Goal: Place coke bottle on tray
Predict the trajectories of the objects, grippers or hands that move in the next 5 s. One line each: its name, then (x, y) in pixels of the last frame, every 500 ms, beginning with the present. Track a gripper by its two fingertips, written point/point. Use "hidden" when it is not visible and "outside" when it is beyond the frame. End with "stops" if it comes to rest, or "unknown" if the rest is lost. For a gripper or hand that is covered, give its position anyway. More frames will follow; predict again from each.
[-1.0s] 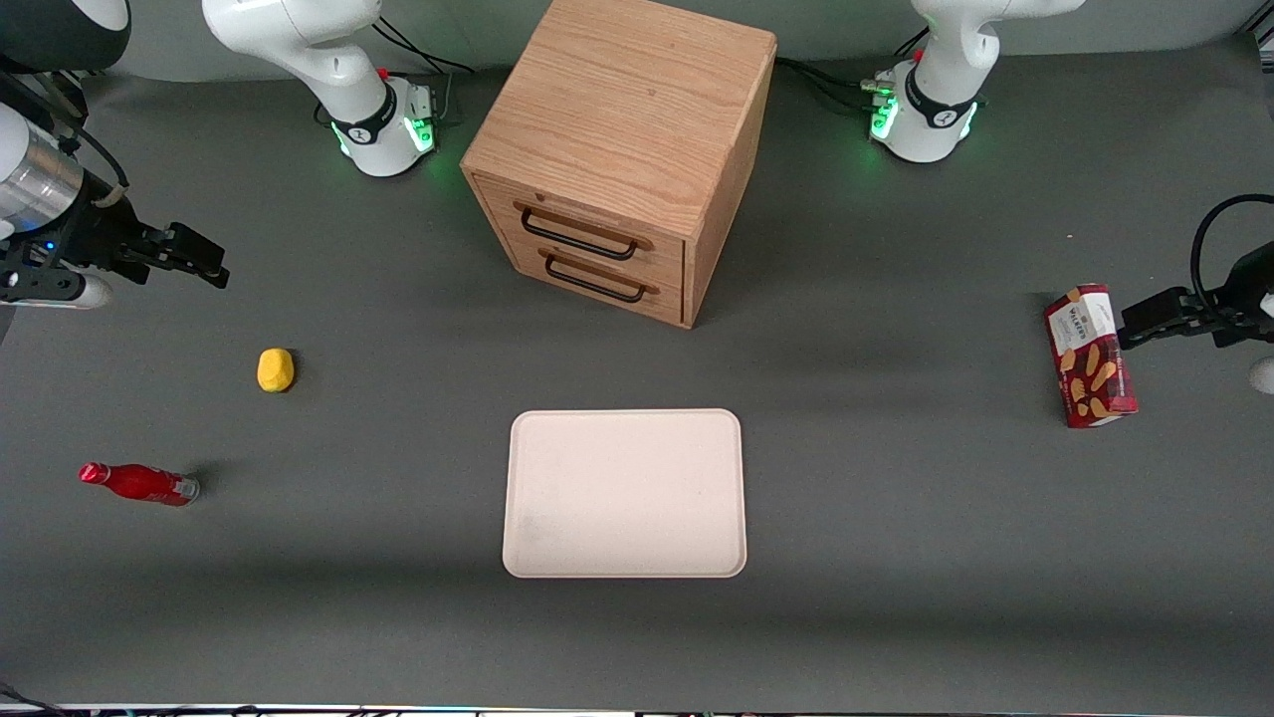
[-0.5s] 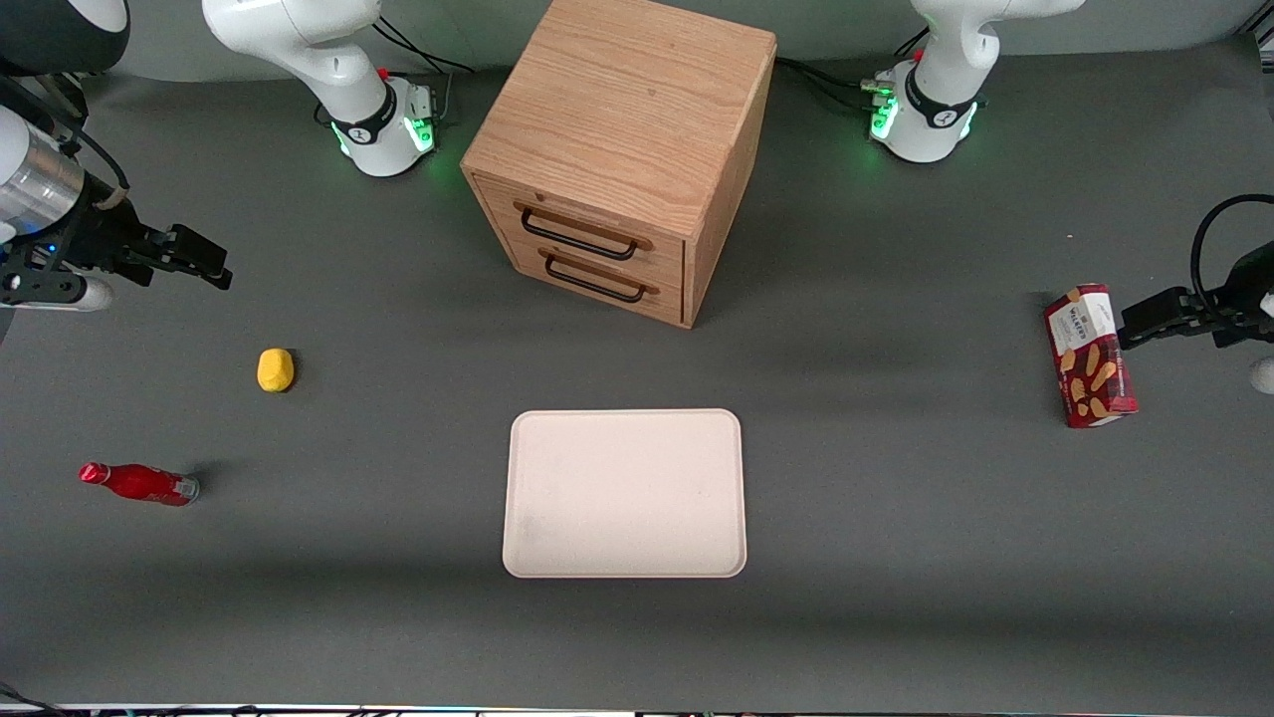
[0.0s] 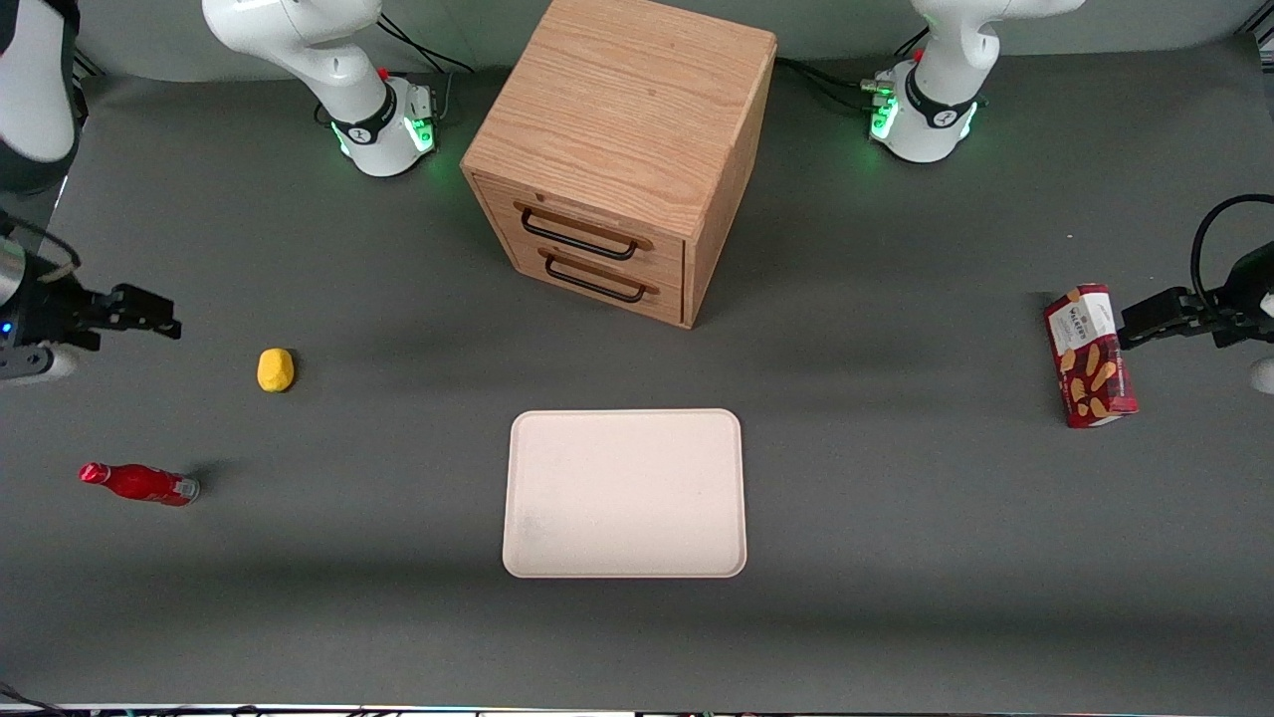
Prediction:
red coke bottle: (143, 482) (143, 482) (143, 482) (143, 482) (143, 482) (143, 482) (143, 482) (142, 483) (133, 487) (129, 483) (187, 481)
gripper: (102, 346)/(176, 335) (72, 436)/(143, 412) (40, 458)/(107, 429) (53, 473)/(115, 444) (69, 492)/(129, 463) (76, 493)/(129, 467) (89, 490)/(124, 472) (99, 486)/(118, 476) (99, 488)/(119, 477) (74, 492)/(96, 479) (97, 469)/(122, 457)

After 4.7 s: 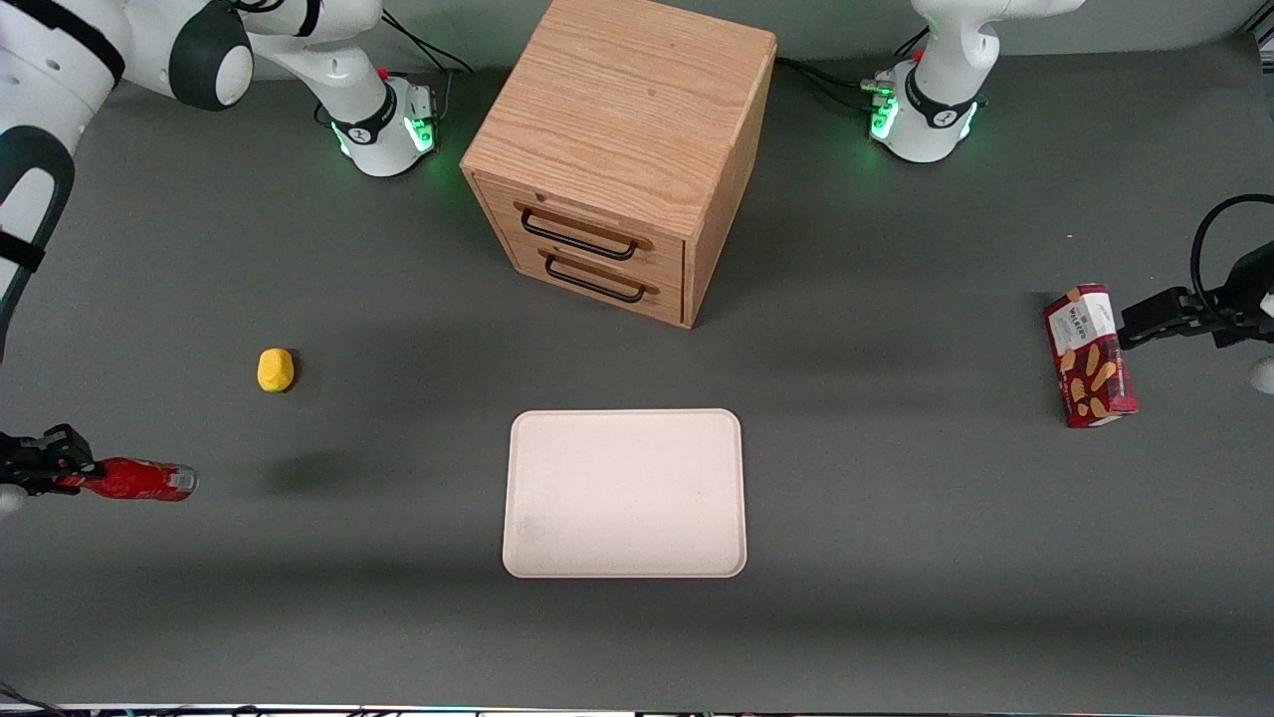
red coke bottle: (129, 478) (223, 483) (316, 487) (407, 493) (450, 510) (493, 527) (531, 542) stops
gripper: (81, 485)/(104, 472) (111, 454)/(137, 443) (220, 429)/(248, 420) (372, 490)/(399, 482) (458, 523)/(481, 515) (486, 533)/(507, 526) (505, 539)/(526, 532) (498, 539)/(518, 533) (491, 539)/(535, 526) (469, 541)/(532, 523) (333, 466)/(402, 458)

